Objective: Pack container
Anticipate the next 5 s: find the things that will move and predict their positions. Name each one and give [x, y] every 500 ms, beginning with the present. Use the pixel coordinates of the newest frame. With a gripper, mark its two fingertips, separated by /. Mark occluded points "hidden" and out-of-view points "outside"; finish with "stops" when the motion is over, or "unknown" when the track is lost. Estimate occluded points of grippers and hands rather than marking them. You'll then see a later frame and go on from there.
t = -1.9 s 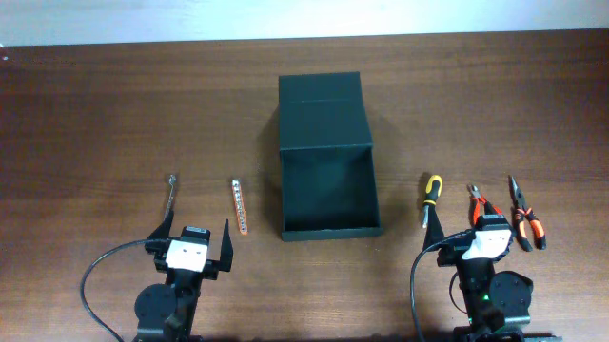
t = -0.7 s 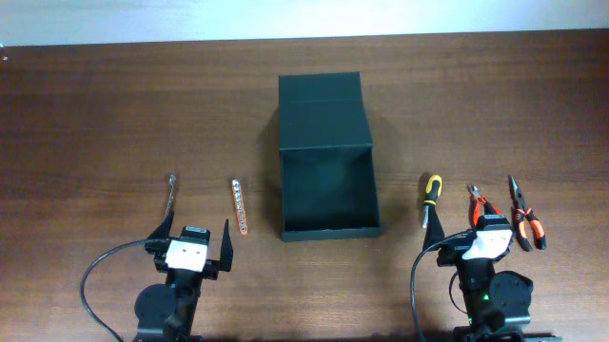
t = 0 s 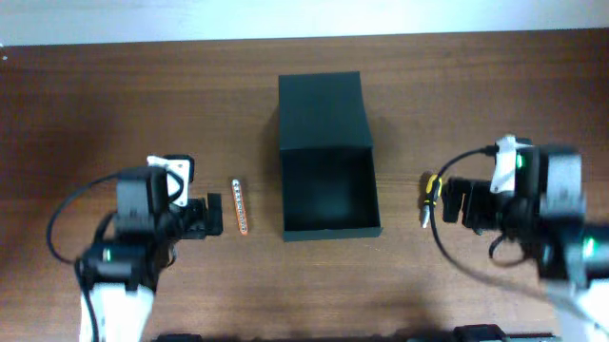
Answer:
yellow and black screwdriver: [431, 199] [431, 199] [431, 199] [431, 199] [431, 199] [433, 199] [436, 201] [437, 202] [406, 150] [316, 191] [319, 199]
robot's left gripper: [167, 204]/[218, 202] [170, 203]/[219, 200] [170, 203]/[219, 200] [170, 203]/[219, 200] [170, 203]/[219, 200] [170, 203]/[219, 200] [170, 203]/[219, 200] [170, 203]/[219, 200] [165, 203]/[214, 199] [148, 208]/[197, 197] [148, 208]/[197, 197]
robot's right gripper: [444, 190]/[498, 194] [423, 176]/[472, 181] [407, 177]/[450, 186] [413, 200]/[454, 210] [418, 202]/[459, 209] [423, 206]/[450, 211] [432, 209]/[441, 210] [434, 209]/[439, 210] [398, 163]/[403, 160] [326, 194]/[329, 189] [322, 218]/[330, 197]

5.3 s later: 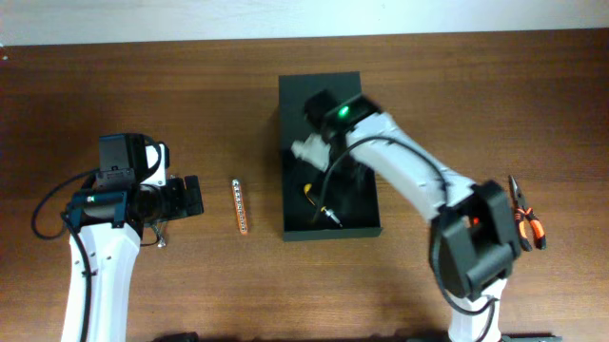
small red-handled cutters: [486, 209] [486, 209] [486, 209] [486, 209] [486, 209] [478, 194] [463, 169] [438, 155] [369, 184] [343, 200] [345, 206]
robot's right gripper: [329, 203]/[353, 170] [498, 161]/[560, 177] [459, 206]/[507, 221] [450, 208]/[493, 222] [445, 201]/[483, 215] [456, 202]/[473, 208] [463, 205]/[464, 205] [400, 142]/[401, 142] [333, 192]/[333, 192] [330, 215]/[343, 190] [480, 144]/[538, 144]

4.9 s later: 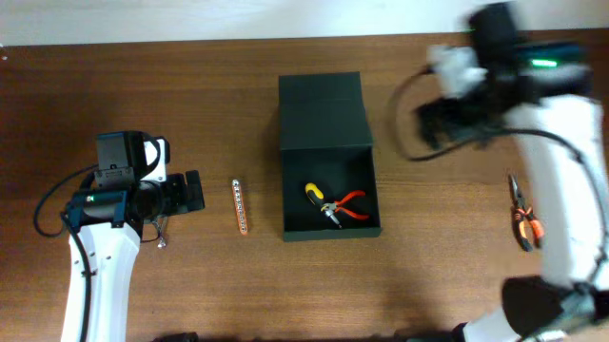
orange and black long-nose pliers: [525, 215] [525, 215] [525, 215] [525, 215] [525, 215] [524, 214] [517, 211] [499, 176] [418, 146] [331, 178] [333, 181]
robot's right gripper: [434, 137]/[486, 123] [516, 210]/[565, 234] [504, 210]/[550, 224] [496, 212]/[540, 225] [486, 211]/[528, 221] [480, 212]/[520, 218] [499, 213]/[507, 215] [494, 216]/[495, 216] [377, 131]/[378, 130] [337, 191]/[337, 190] [326, 180]/[351, 148]

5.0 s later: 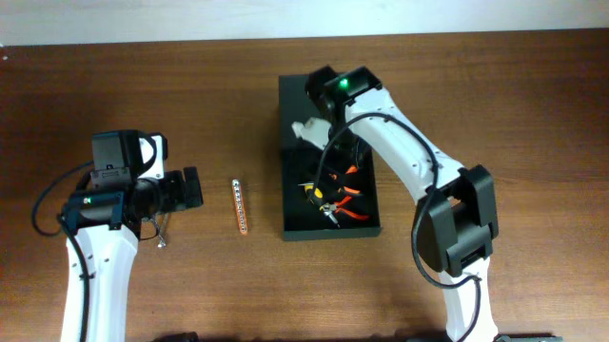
yellow and black screwdriver: [322, 204] [322, 204] [322, 204] [322, 204] [322, 204] [322, 204] [322, 204] [322, 204] [322, 204] [319, 206] [305, 214]
orange socket holder strip: [240, 206] [240, 206] [240, 206] [240, 206] [240, 206] [245, 204] [250, 179] [254, 145] hidden [335, 189] [339, 207]
robot's left gripper: [149, 195]/[198, 185] [198, 180]/[249, 180] [223, 196]/[267, 189] [224, 207]/[265, 198] [232, 213]/[264, 205] [245, 211]/[257, 207] [249, 208]/[255, 207] [249, 155]/[255, 154] [342, 149]/[344, 155] [333, 186]/[335, 195] [312, 149]/[329, 183]
robot's right gripper: [326, 189]/[351, 158] [498, 62]/[565, 57] [511, 104]/[565, 112] [503, 113]/[554, 122] [503, 113]/[554, 122] [502, 115]/[554, 123] [502, 115]/[554, 124] [502, 115]/[553, 124] [527, 120]/[579, 135] stops

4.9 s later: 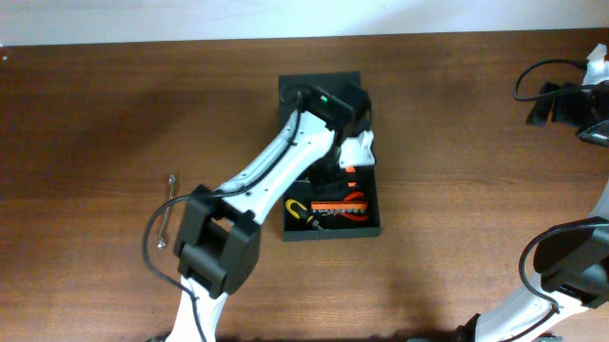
silver wrench: [167, 211] [167, 211] [167, 211] [167, 211] [171, 211] [175, 212] [192, 197] [255, 144] [290, 172] [324, 199] [324, 200]
robot's left gripper: [318, 164]/[330, 194] [137, 125]/[195, 141] [134, 185]/[183, 189] [152, 210]/[194, 212] [157, 216]/[197, 218] [176, 217]/[178, 217] [189, 213]/[189, 213] [304, 141]/[304, 141] [338, 192]/[338, 193] [322, 177]/[331, 216] [281, 102]/[291, 114]
robot's right gripper: [529, 120]/[580, 136] [528, 120]/[579, 137] [528, 121]/[579, 137] [528, 121]/[579, 137] [528, 121]/[579, 137] [528, 121]/[579, 137] [528, 121]/[579, 137] [528, 121]/[579, 137] [528, 122]/[579, 138] [528, 122]/[579, 138] [518, 129]/[519, 130]

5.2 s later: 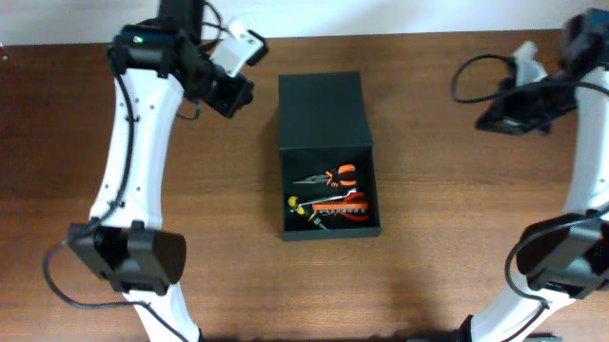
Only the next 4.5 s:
yellow and black screwdriver: [306, 212] [306, 212] [306, 212] [305, 207] [303, 199] [301, 195] stops
small red-handled cutters: [345, 206] [345, 206] [345, 206] [344, 202] [342, 194] [340, 189] stops
orange and black long-nose pliers: [330, 177] [330, 177] [330, 177] [328, 172] [325, 165] [324, 161] stops
orange socket holder strip: [339, 207] [339, 207] [339, 207] [337, 202] [335, 194] [334, 190] stops
silver wrench: [324, 200] [324, 200] [324, 200] [322, 195] [319, 187] [317, 183] stops
dark box with hinged lid: [327, 157] [327, 157] [327, 157] [326, 153] [323, 146] [322, 142] [322, 140] [323, 138] stops
robot's left gripper: [252, 98]/[252, 98] [262, 129]/[262, 129] [270, 145]/[270, 145] [286, 150]/[286, 150] [287, 142]/[287, 142] [287, 140]/[287, 140] [289, 136]/[289, 136] [289, 130]/[289, 130] [286, 118]/[286, 118] [286, 107]/[286, 107]
robot's right gripper: [476, 126]/[476, 126] [411, 143]/[411, 143] [398, 156]/[398, 156] [376, 159]/[376, 159] [365, 149]/[365, 149] [367, 147]/[367, 147] [384, 135]/[384, 135] [358, 131]/[358, 131] [357, 121]/[357, 121] [354, 112]/[354, 112]

